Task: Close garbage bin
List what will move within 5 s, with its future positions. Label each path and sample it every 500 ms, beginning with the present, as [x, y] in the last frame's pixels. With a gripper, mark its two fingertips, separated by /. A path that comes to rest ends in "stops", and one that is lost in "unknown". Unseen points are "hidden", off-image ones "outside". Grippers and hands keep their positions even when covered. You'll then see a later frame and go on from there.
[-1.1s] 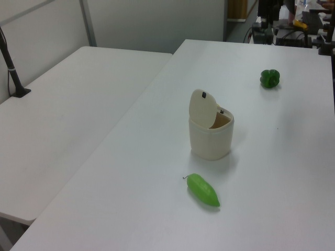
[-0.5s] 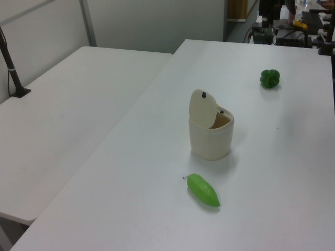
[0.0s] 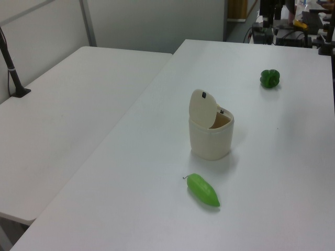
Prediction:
black robot gripper: [266, 27]/[277, 19] [267, 27]/[278, 19] [268, 27]/[279, 19] [269, 27]/[280, 19] [268, 27]/[280, 19] [266, 29]/[275, 22] [256, 34]/[263, 28] [233, 45]/[236, 42] [200, 62]/[202, 61] [196, 81]/[198, 80] [197, 96]/[199, 94]

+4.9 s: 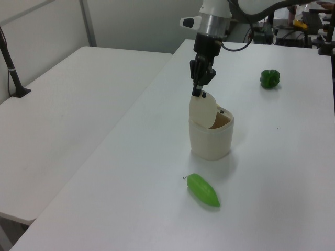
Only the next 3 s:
cream garbage bin lid: [203, 109] [208, 110] [210, 113] [211, 116] stops
black robot gripper: [195, 96]/[197, 94] [207, 96]/[210, 95] [214, 100]/[216, 99] [217, 109]/[219, 107] [217, 108]/[219, 107] [231, 78]/[233, 77] [249, 49]/[254, 46]

